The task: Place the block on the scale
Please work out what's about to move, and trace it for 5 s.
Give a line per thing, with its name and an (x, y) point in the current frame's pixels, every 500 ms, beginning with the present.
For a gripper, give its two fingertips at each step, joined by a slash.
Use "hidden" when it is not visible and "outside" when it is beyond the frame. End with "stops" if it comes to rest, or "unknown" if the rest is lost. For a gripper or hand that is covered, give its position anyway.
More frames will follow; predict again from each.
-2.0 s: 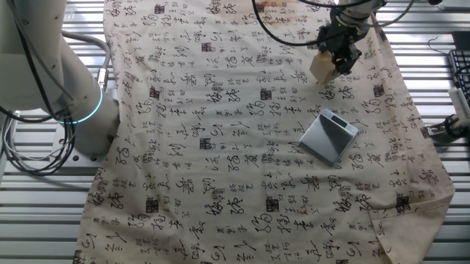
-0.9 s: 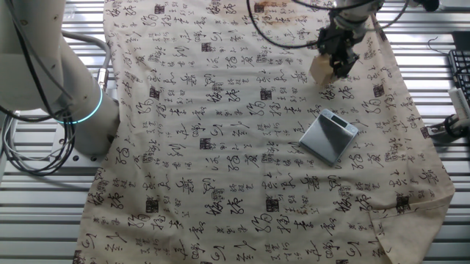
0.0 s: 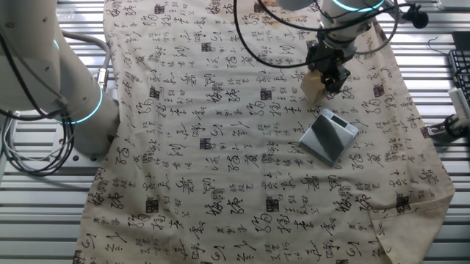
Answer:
wooden block: (316, 87) (317, 92) (316, 100) (316, 105) (317, 107) (318, 112) (320, 115) (323, 118) (326, 123) (328, 126) (330, 127)
gripper: (313, 78)/(326, 93) (315, 83)/(328, 99) (314, 90)/(328, 106) (313, 96)/(328, 112) (313, 98)/(329, 113) (313, 103)/(330, 116) (313, 109)/(331, 122) (317, 111)/(335, 124) (320, 114)/(338, 127) (320, 118)/(338, 132) (324, 120)/(342, 133)

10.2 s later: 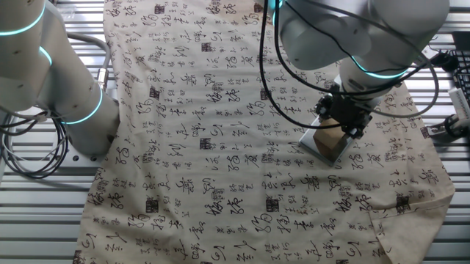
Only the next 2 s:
gripper: (325, 122)/(344, 135) (325, 121)/(345, 135) (323, 113)/(352, 134) (321, 96)/(354, 123) (320, 89)/(349, 115)

